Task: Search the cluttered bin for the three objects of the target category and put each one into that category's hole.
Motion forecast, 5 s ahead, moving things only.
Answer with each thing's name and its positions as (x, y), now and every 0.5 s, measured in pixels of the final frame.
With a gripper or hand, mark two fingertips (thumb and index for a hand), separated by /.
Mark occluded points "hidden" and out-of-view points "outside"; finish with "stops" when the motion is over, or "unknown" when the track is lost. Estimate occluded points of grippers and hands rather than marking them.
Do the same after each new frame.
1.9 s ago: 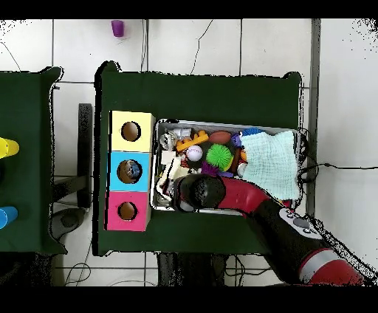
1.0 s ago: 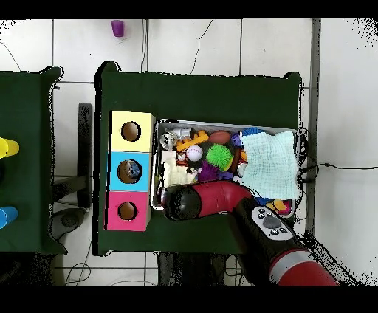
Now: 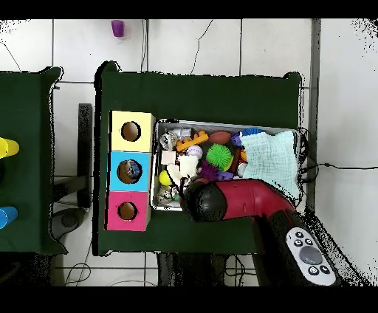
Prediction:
gripper: (191, 181)/(203, 182) (192, 180)/(204, 181) (200, 182)/(212, 183) (210, 175)/(222, 176) (217, 165)/(229, 165) (227, 161)/(238, 161) (245, 161)/(258, 161) (256, 165)/(269, 165) (255, 167)/(266, 168) (252, 169)/(262, 169) (257, 164)/(268, 164)

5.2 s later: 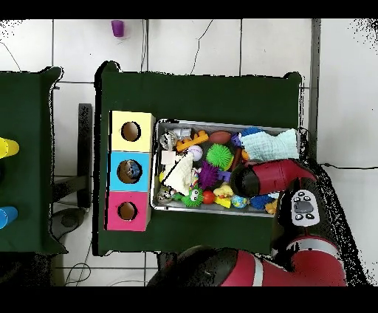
cream cloth: (180, 174) (180, 174) (180, 174) (180, 174) (175, 172) (173, 170) stops
light blue cloth: (271, 164) (271, 164) (271, 165) (270, 167) (257, 171) (237, 180) (208, 196) (190, 206) (185, 209) (187, 213) (186, 212)
small soccer ball: hidden hidden (240, 180) (234, 184) (219, 189) (198, 198) (166, 218) (171, 245) hidden hidden hidden
purple toy block: (225, 176) (225, 176) (225, 176) (221, 175) (214, 174) (209, 178) hidden (188, 190) stops
gripper: (259, 163)/(269, 163) (265, 162)/(265, 162) (263, 166)/(263, 166) (250, 179)/(250, 179) (236, 183)/(236, 183) (211, 190)/(211, 190) (178, 207)/(178, 207) (164, 215)/(164, 215) (159, 218)/(159, 218) (168, 214)/(168, 214) (167, 213)/(177, 213)

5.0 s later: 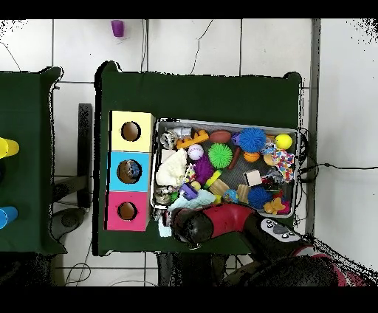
light blue cloth: (186, 212) (188, 210) (191, 207) (192, 206) (193, 206) (193, 206) (196, 204) (200, 203) (202, 203) (204, 205) (206, 206)
gripper: (167, 213)/(177, 213) (171, 213)/(181, 213) (176, 211)/(186, 211) (179, 211)/(188, 211) (179, 211)/(189, 211) (180, 211)/(190, 211) (184, 212)/(194, 213) (190, 207)/(201, 208) (194, 197)/(205, 199) (197, 188)/(208, 191) (197, 184)/(209, 187)

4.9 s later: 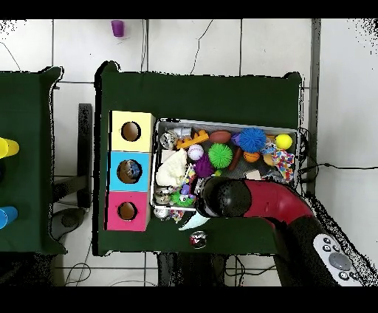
gripper: (198, 184)/(209, 187) (198, 184)/(209, 187) (209, 175)/(221, 176) (224, 165)/(236, 166) (240, 159)/(253, 161) (258, 153)/(270, 157) (267, 143)/(280, 147) (272, 134)/(285, 138) (265, 132)/(277, 135) (254, 135)/(265, 137) (248, 134)/(259, 137)

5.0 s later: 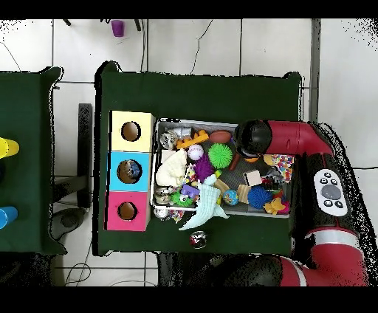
white paper sign: hidden (189, 57) (225, 34) (239, 31) (240, 33) (239, 34) (238, 35) (234, 32) (226, 32) (211, 32) (204, 31)
human hand: outside (154, 44)/(156, 51) (182, 31)/(191, 41) (193, 33)/(206, 42) (194, 36)/(209, 45) (194, 36)/(207, 46) (194, 37)/(206, 46) (191, 31)/(202, 40) (183, 27)/(194, 37) (178, 28)/(172, 32) outside
gripper: (248, 134)/(259, 136) (253, 133)/(264, 135) (258, 138)/(270, 141) (256, 143)/(268, 146) (254, 146)/(265, 149) (252, 142)/(263, 145) (248, 139)/(259, 141) (249, 138)/(259, 141) (249, 138)/(260, 141) (249, 138)/(260, 141) (249, 131)/(259, 133)

